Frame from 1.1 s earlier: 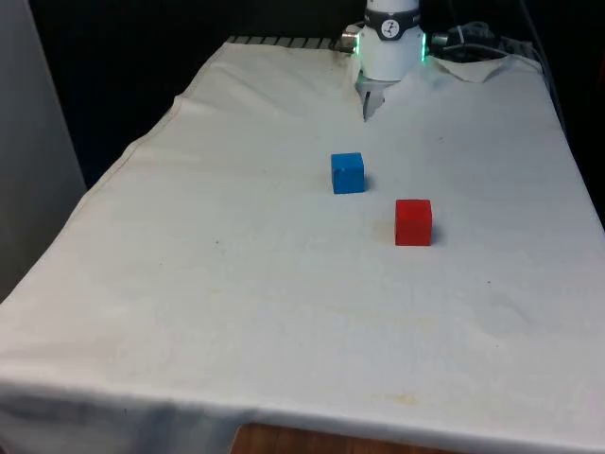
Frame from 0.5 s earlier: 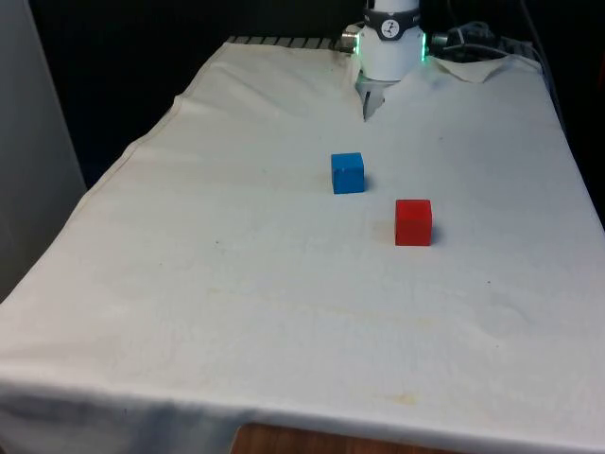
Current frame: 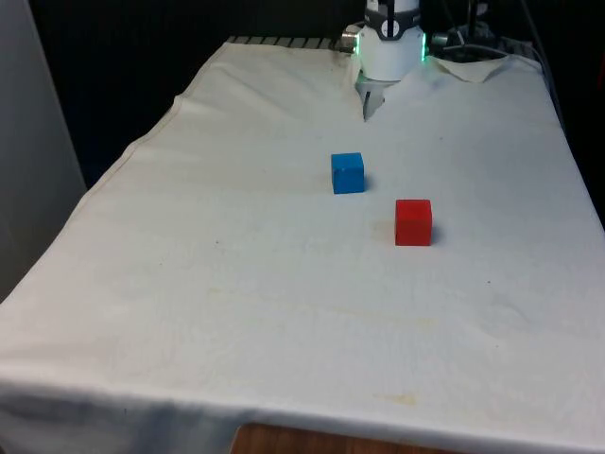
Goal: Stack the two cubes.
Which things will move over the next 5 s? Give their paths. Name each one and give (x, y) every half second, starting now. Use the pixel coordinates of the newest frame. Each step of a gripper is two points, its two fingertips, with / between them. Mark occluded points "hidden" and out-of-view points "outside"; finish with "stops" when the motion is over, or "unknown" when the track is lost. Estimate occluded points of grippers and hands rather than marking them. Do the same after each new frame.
red cube: (413, 222) (413, 222) (413, 222) (413, 222) (413, 222) (413, 222) (413, 222) (407, 222) (404, 212) (405, 190) (404, 162)
black two-finger gripper: (390, 36)/(471, 36) (405, 76)/(483, 75) (414, 114)/(488, 114) (404, 147)/(475, 146) (391, 177)/(460, 177) (380, 205)/(446, 206) (372, 220)/(437, 222) (378, 228)/(427, 229) (383, 220)/(423, 222) (383, 199)/(425, 200) (382, 170)/(424, 172)

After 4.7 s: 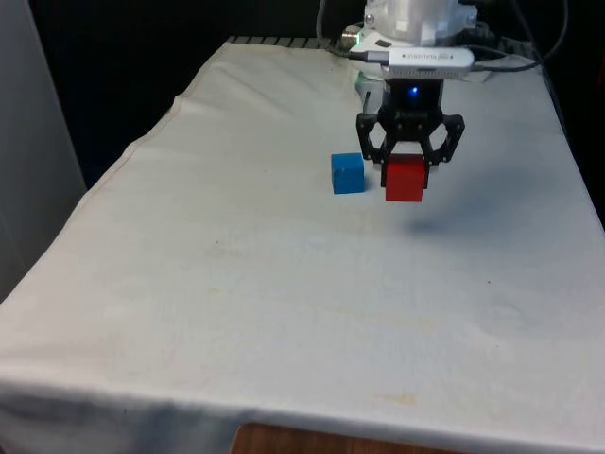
red cube: (405, 178) (403, 151) (398, 126) (387, 114) (374, 116) (358, 125) (351, 134) (346, 142) (344, 145) stops
black two-finger gripper: (383, 186)/(425, 188) (382, 159)/(423, 160) (377, 134)/(417, 136) (367, 121)/(407, 123) (355, 124)/(393, 126) (339, 132)/(376, 134) (333, 141)/(369, 143) (328, 149)/(365, 151) (324, 150)/(366, 152) (319, 149)/(369, 151) (315, 148)/(372, 150)

